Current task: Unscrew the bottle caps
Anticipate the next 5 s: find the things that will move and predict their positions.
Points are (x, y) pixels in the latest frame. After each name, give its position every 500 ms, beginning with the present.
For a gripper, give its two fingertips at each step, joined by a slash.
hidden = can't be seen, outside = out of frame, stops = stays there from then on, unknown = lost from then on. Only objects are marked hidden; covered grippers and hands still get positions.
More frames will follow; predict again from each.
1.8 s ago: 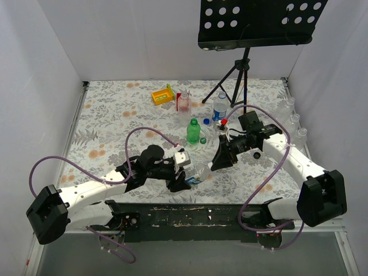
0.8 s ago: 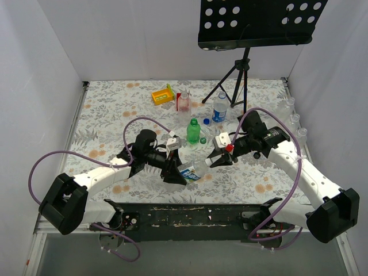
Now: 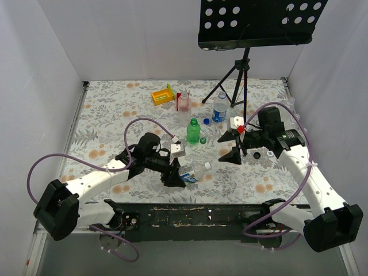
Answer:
clear plastic bottle with blue and white label: (191, 173) (195, 172) (198, 171) (199, 171) (197, 172) (191, 170) (190, 169) (190, 169) (189, 172) stops
white bottle cap with blue top: (208, 166) (211, 165) (215, 163) (216, 163) (214, 164) (207, 161) (207, 160) (207, 159) (205, 164) (203, 163) (206, 165)
robot's left gripper: (185, 177)/(186, 185) (189, 175)/(191, 185) (192, 172)/(195, 182) (192, 172)/(195, 182) (191, 173)/(193, 184) (186, 175)/(186, 183) (187, 174)/(187, 182) (186, 172)/(187, 181) (183, 176)/(184, 185) stops
robot's right gripper: (218, 159)/(218, 141) (221, 160)/(224, 151) (216, 161)/(219, 157) (215, 163)/(217, 161) (215, 166)/(215, 162) (209, 163)/(207, 157) (210, 163)/(208, 156) (210, 161)/(208, 153) (217, 160)/(215, 143) (220, 161)/(220, 144) (221, 161)/(221, 144)

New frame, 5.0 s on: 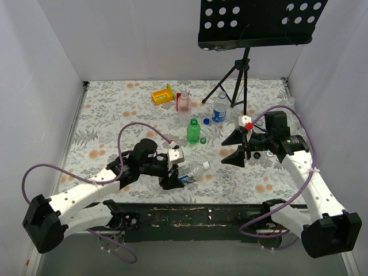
clear plastic bottle with blue and white label: (189, 172) (191, 174) (192, 173) (193, 172) (194, 172) (195, 171) (196, 169) (197, 168) (197, 168) (197, 169) (196, 172)
white bottle cap with blue top: (206, 166) (208, 167) (208, 166) (209, 165) (210, 164) (211, 163) (213, 161) (213, 160) (213, 159) (213, 160) (213, 163)
robot's left gripper: (183, 175)/(184, 185) (183, 176)/(186, 186) (184, 175)/(186, 185) (185, 173)/(188, 184) (185, 173)/(188, 183) (186, 172)/(189, 182) (189, 170)/(192, 181) (190, 169)/(194, 180) (190, 169)/(194, 179) (190, 169)/(193, 179) (192, 174)/(194, 184)
robot's right gripper: (221, 161)/(221, 144) (221, 160)/(222, 144) (221, 160)/(222, 145) (222, 160)/(223, 146) (221, 160)/(222, 147) (220, 160)/(222, 148) (217, 155)/(221, 149) (213, 159)/(215, 154) (212, 160)/(213, 158) (212, 160)/(212, 158) (214, 165)/(213, 161)

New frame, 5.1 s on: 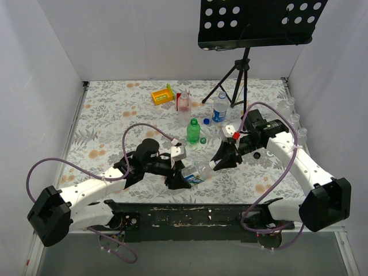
robot's left gripper: (190, 177)/(191, 186) (191, 176)/(190, 184) (189, 175)/(189, 184) (186, 174)/(188, 184) (189, 170)/(191, 181) (189, 168)/(192, 178) (191, 169)/(195, 179) (192, 169)/(195, 179) (191, 169)/(194, 180) (188, 173)/(189, 183) (189, 172)/(190, 182)
robot's right gripper: (213, 167)/(211, 162) (214, 167)/(212, 161) (218, 169)/(215, 151) (221, 165)/(221, 147) (220, 162)/(221, 149) (218, 159)/(220, 150) (215, 158)/(218, 154) (214, 161)/(215, 158) (214, 162)/(214, 161) (210, 165)/(209, 160) (211, 164)/(209, 158)

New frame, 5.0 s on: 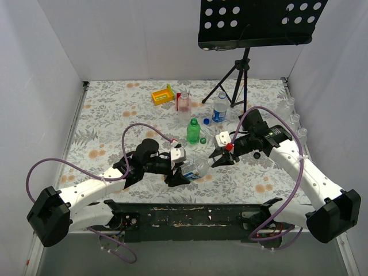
clear plastic bottle with blue and white label: (194, 170) (193, 169) (193, 169) (193, 169) (191, 169) (191, 166) (194, 165) (195, 160) stops
white bottle cap with blue top: (210, 162) (210, 161) (210, 161) (209, 161) (207, 160) (206, 158) (210, 156) (210, 150) stops
robot's left gripper: (189, 172)/(190, 182) (189, 172)/(190, 182) (188, 172)/(190, 182) (187, 172)/(189, 182) (185, 172)/(186, 183) (182, 164)/(185, 175) (187, 166)/(191, 177) (188, 162)/(193, 173) stops
robot's right gripper: (211, 164)/(209, 158) (210, 163)/(209, 158) (210, 163)/(208, 157) (211, 162)/(210, 152) (217, 154)/(217, 142) (221, 151)/(223, 141) (221, 149)/(224, 141) (221, 148)/(223, 142) (220, 145)/(223, 140) (212, 146)/(215, 140) (208, 150)/(211, 145)

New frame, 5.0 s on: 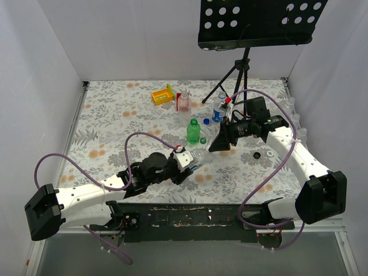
clear plastic bottle with blue and white label: (195, 160) (195, 160) (194, 166) (192, 169) (190, 169) (189, 168) (185, 165) (177, 158) (172, 154) (172, 153) (175, 155)
white bottle cap with blue top: (210, 149) (210, 149) (209, 156) (213, 155) (215, 155) (216, 154) (218, 155) hidden hidden hidden hidden
robot's left gripper: (187, 161)/(193, 171) (187, 161)/(193, 171) (188, 167)/(192, 178) (187, 172)/(188, 181) (186, 172)/(187, 182) (183, 172)/(184, 181) (181, 169)/(183, 178) (172, 157)/(177, 167) (168, 154)/(174, 163) (168, 154)/(174, 163) (172, 155)/(177, 165)
robot's right gripper: (208, 149)/(211, 145) (208, 150)/(210, 147) (210, 158)/(209, 153) (212, 159)/(210, 152) (215, 159)/(213, 152) (215, 158)/(214, 151) (216, 159)/(215, 152) (217, 158)/(217, 152) (216, 161)/(217, 156) (216, 158)/(218, 153) (215, 158)/(217, 150)

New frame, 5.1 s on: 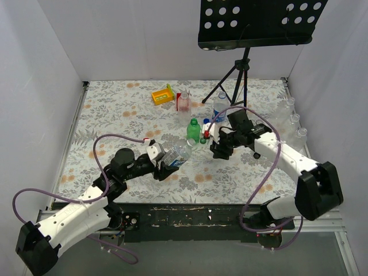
clear plastic bottle with blue and white label: (177, 155) (184, 158) (185, 158) (190, 155) (200, 147) (212, 139) (218, 135) (219, 133) (219, 132) stops
robot's left gripper: (174, 157)/(179, 167) (181, 160)/(185, 170) (183, 160)/(186, 170) (178, 154)/(186, 171) (164, 147)/(177, 166) (157, 145)/(172, 163) (156, 146)/(172, 162) (156, 145)/(171, 162) (156, 145)/(171, 162) (156, 145)/(172, 162) (153, 142)/(171, 155)
robot's right gripper: (213, 157)/(214, 148) (201, 154)/(195, 138) (198, 152)/(195, 144) (198, 151)/(196, 146) (212, 143)/(212, 138) (222, 131)/(223, 126) (222, 124)/(224, 119) (223, 126)/(224, 122) (221, 125)/(224, 118) (220, 125)/(226, 112) (229, 120)/(237, 105)

